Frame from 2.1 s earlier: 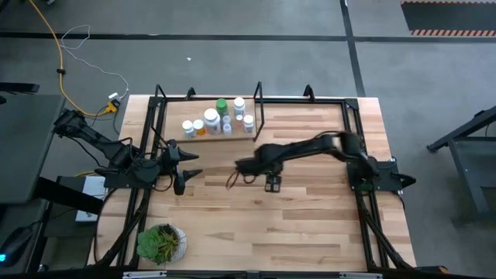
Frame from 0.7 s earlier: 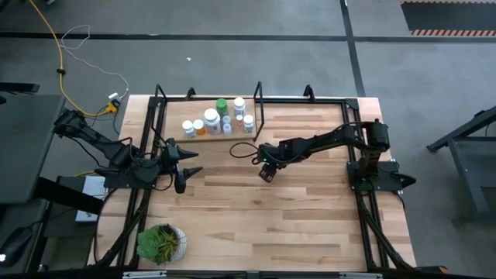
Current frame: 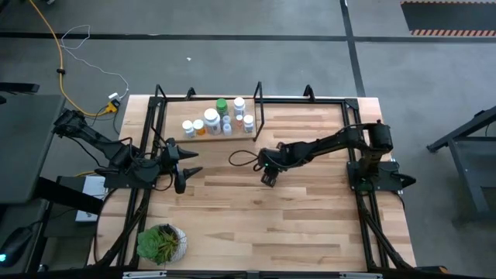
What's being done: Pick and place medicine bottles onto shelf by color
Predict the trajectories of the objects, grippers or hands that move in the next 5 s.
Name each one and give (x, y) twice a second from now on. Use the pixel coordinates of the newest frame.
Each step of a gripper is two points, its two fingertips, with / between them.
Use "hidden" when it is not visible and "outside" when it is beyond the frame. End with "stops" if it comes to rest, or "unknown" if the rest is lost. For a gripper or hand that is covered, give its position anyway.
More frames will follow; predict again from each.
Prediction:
white bottle with green label: hidden (256, 171) (240, 146) (235, 132) (236, 128) (236, 128) (235, 128) stops
robot's right gripper: (266, 170)/(269, 165) (251, 175)/(253, 170) (231, 143)/(236, 140) (231, 129)/(237, 127) (234, 126)/(240, 124) (233, 127)/(240, 124) (231, 128)/(239, 125) (231, 129)/(238, 126) (231, 129)/(236, 127) (231, 132)/(232, 132) (229, 133)/(229, 133)

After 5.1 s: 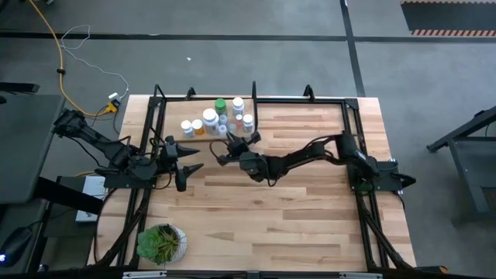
robot's right gripper: (228, 132)/(228, 132) (224, 143)/(231, 138) (227, 140)/(237, 135) (228, 143)/(238, 139) (231, 141)/(241, 137) (230, 137)/(240, 134) (230, 136)/(240, 134) (232, 137)/(242, 135) (233, 140)/(243, 138) (220, 153)/(229, 148) (229, 152)/(230, 140)

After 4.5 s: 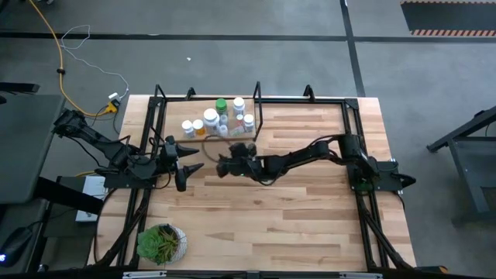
white bottle with green label: (237, 131) hidden hidden hidden hidden hidden hidden hidden (262, 177) (250, 172) (245, 171)
robot's left gripper: (200, 151)/(204, 164) (200, 152)/(204, 165) (200, 152)/(204, 164) (200, 152)/(204, 164) (200, 152)/(204, 165) (200, 152)/(204, 165) (200, 152)/(204, 165) (201, 154)/(204, 167) (199, 152)/(203, 165) (221, 160)/(222, 175) (237, 161)/(239, 176)
robot's right gripper: (220, 153)/(229, 148) (229, 152)/(230, 140) (236, 142)/(233, 130) (236, 140)/(234, 129) (238, 138)/(235, 127) (238, 137)/(236, 129) (236, 139)/(235, 132) (244, 165)/(243, 158) (263, 186)/(262, 179) (247, 176)/(246, 168) (241, 177)/(241, 168)

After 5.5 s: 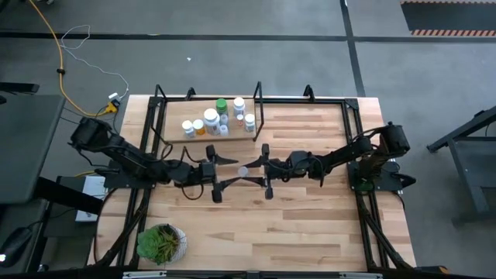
white bottle with green label: (243, 172) (243, 172) (243, 172) (243, 173) (243, 172) (243, 172) (243, 172) (243, 171) (243, 170) (229, 161) (214, 157)
robot's left gripper: (239, 161)/(242, 176) (237, 162)/(240, 177) (243, 160)/(245, 175) (243, 162)/(245, 177) (250, 166)/(253, 181) (243, 163)/(246, 179) (249, 161)/(251, 175) (248, 164)/(250, 173) (248, 164)/(249, 172) (234, 155)/(237, 163) (215, 148)/(216, 155)
robot's right gripper: (241, 177)/(241, 168) (241, 176)/(241, 167) (241, 178)/(241, 169) (241, 178)/(241, 169) (242, 180)/(241, 171) (241, 179)/(240, 170) (241, 178)/(241, 170) (241, 178)/(241, 169) (241, 177)/(240, 167) (242, 170)/(244, 158) (237, 177)/(237, 164)

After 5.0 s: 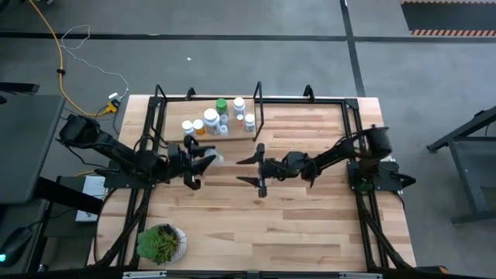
white bottle with green label: (214, 157) (215, 153) (215, 153) (214, 153) (215, 153) (215, 153) (215, 153) (217, 157) (224, 164) (236, 171) (236, 176)
robot's left gripper: (215, 148)/(216, 155) (216, 145)/(216, 151) (214, 144)/(215, 150) (214, 144)/(215, 150) (215, 144)/(215, 150) (217, 145)/(217, 150) (217, 144)/(218, 151) (198, 139)/(200, 148) (193, 143)/(199, 152) (213, 166)/(216, 179) (227, 172)/(228, 185)
robot's right gripper: (237, 177)/(237, 164) (221, 169)/(220, 159) (217, 160)/(217, 151) (218, 162)/(217, 153) (218, 160)/(217, 151) (218, 160)/(217, 152) (218, 160)/(217, 155) (216, 162)/(216, 157) (232, 167)/(233, 161) (238, 172)/(238, 165) (238, 179)/(237, 172)

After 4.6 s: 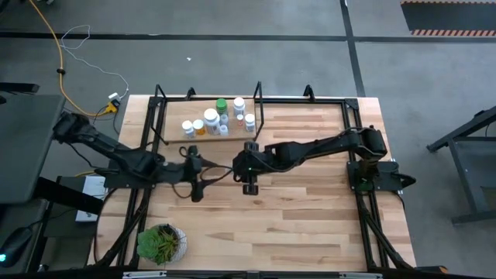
white bottle with green label: (238, 173) (235, 176) (232, 180) (231, 180) (223, 170) (216, 163) (214, 160) (214, 158) (224, 160) (229, 161) (229, 162)
robot's left gripper: (217, 166)/(219, 179) (229, 173)/(229, 186) (236, 173)/(236, 187) (235, 176)/(235, 183) (226, 173)/(226, 179) (213, 151)/(216, 157) (205, 150)/(206, 156) (217, 156)/(218, 162) (229, 159)/(230, 166) stops
robot's right gripper: (238, 175)/(238, 168) (238, 180)/(237, 173) (237, 183)/(237, 176) (238, 183)/(238, 176) (248, 176)/(248, 165) (264, 182)/(265, 172) (234, 164)/(235, 152) (231, 164)/(232, 153) (232, 164)/(232, 153) (232, 164)/(232, 154) (232, 163)/(232, 157)

